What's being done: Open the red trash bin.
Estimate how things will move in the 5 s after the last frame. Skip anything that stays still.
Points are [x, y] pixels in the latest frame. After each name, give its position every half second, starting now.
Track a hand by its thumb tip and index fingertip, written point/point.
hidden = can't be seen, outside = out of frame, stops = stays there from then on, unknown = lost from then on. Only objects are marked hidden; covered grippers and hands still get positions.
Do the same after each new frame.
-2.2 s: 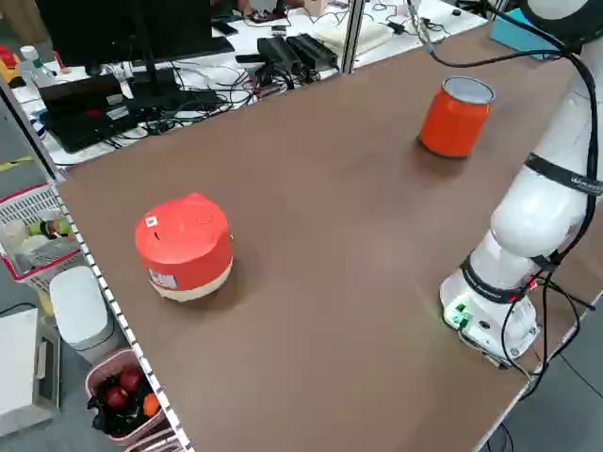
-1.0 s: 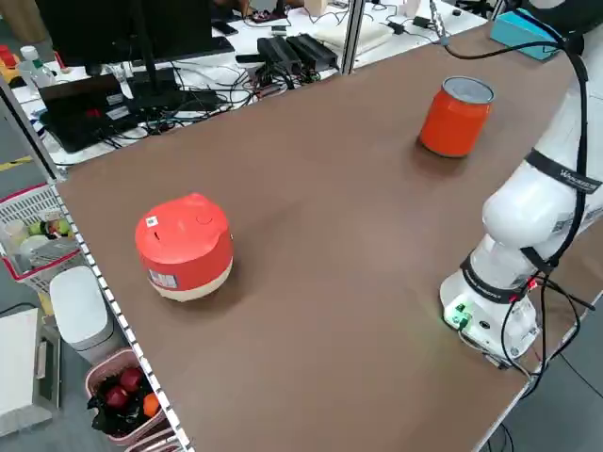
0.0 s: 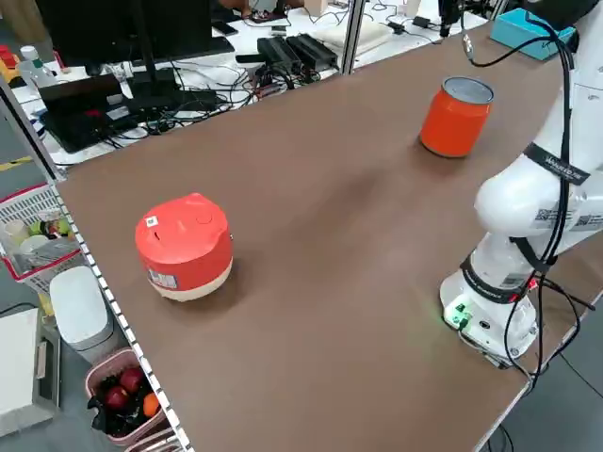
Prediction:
black robot hand: [528, 2]/[444, 36] [531, 10]/[448, 58] [533, 18]/[451, 77] [530, 25]/[450, 83] [528, 34]/[450, 88] [526, 40]/[449, 92] [522, 48]/[449, 93] [516, 56]/[449, 93] [506, 67]/[449, 93] [496, 77]/[449, 93] [490, 81]/[449, 93]

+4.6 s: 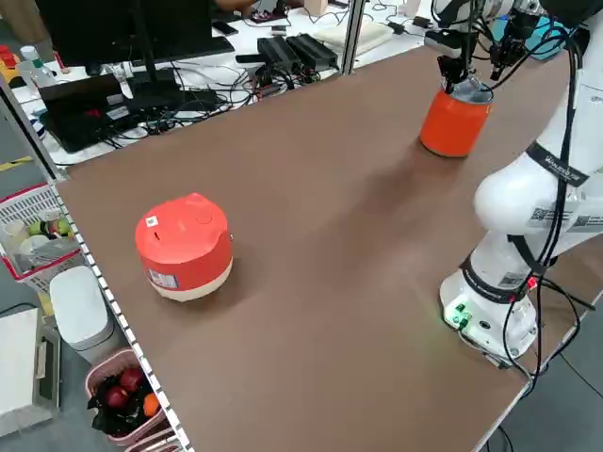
black robot hand: [494, 79]/[449, 93] [489, 82]/[449, 93] [485, 84]/[449, 93] [483, 83]/[449, 93] [482, 83]/[449, 93] [481, 82]/[449, 92] [477, 80]/[447, 90] [466, 77]/[444, 86] [455, 73]/[441, 83] [436, 76]/[423, 72] [404, 58]/[390, 46]

